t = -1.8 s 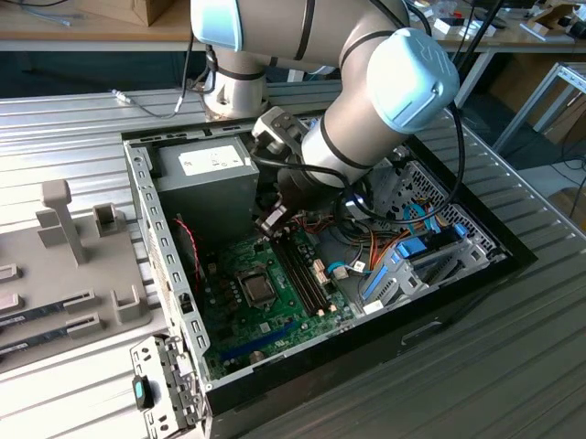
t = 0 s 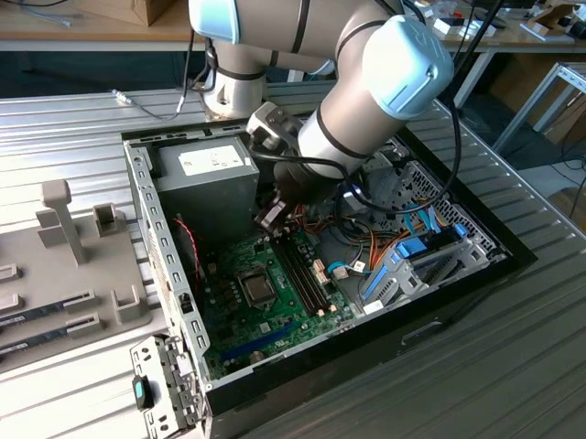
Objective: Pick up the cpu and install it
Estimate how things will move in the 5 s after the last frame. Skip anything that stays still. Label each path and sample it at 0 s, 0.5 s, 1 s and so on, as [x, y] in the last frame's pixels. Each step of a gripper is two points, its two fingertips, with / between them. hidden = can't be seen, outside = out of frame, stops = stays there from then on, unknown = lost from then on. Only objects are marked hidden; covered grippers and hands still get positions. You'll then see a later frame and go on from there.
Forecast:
gripper: [260, 225]/[260, 226] [264, 235]/[264, 236] [269, 247]/[269, 248] [273, 254]/[273, 255] [271, 251]/[271, 251] [272, 250]/[272, 250] [273, 248]/[273, 249] [277, 248]/[276, 249] [279, 251]/[278, 251] [280, 254]/[280, 254] [284, 260]/[283, 260]

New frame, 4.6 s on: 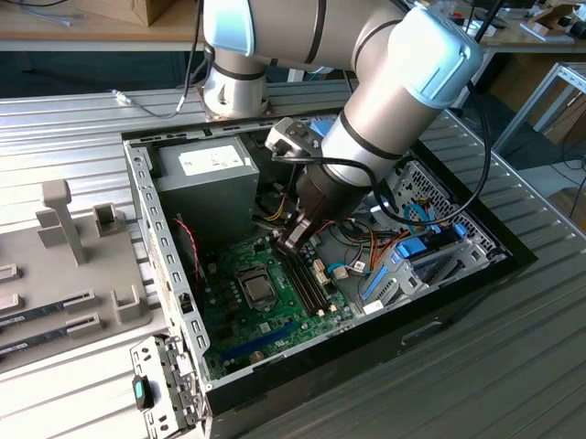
gripper: [280, 254]/[280, 255] [285, 262]/[285, 262] [287, 265]/[287, 265] [289, 265]/[289, 266] [291, 259]/[291, 259] [288, 252]/[288, 253] [283, 248]/[283, 249] [279, 251]/[279, 251] [276, 254]/[276, 254] [275, 259]/[275, 259] [276, 265]/[276, 265]

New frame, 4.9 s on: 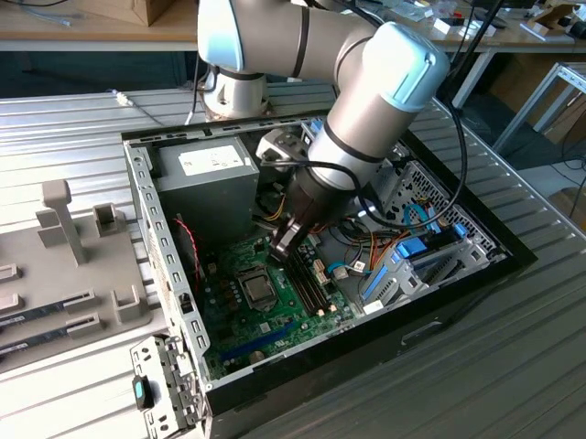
gripper: [276, 263]/[275, 264] [278, 270]/[277, 271] [278, 275]/[278, 275] [279, 279]/[278, 279] [278, 281]/[278, 282] [279, 283]/[279, 283] [282, 290]/[282, 290] [285, 296]/[285, 296] stops

